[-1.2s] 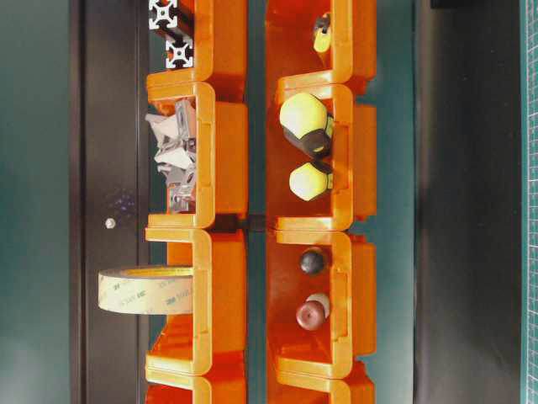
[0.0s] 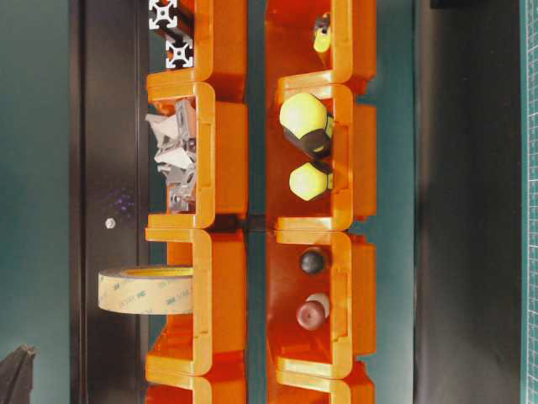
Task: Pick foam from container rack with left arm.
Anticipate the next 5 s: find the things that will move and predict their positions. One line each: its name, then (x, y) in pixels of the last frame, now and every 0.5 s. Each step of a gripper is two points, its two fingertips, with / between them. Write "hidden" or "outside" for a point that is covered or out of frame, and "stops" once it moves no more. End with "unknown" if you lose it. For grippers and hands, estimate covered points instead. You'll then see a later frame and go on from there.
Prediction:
roll of 3M foam tape: (160, 290) (160, 290) (160, 290) (160, 286) (109, 274) (25, 258) (165, 282) (335, 299) (371, 289) (519, 278) hidden
black robot gripper: (34, 348)/(94, 402) (47, 299)/(115, 345) (72, 259)/(138, 305) (95, 251)/(134, 290) outside outside outside (364, 339)/(339, 315) (393, 329)/(368, 308) (424, 337)/(391, 301) (408, 347)/(379, 304)

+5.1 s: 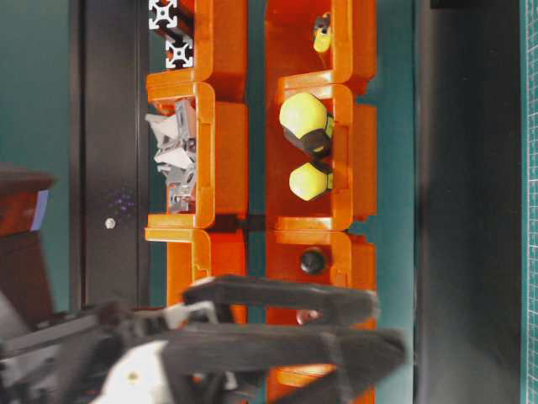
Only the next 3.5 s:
black robot gripper: (405, 348)/(377, 305) (244, 369)/(264, 311) outside outside outside outside outside outside

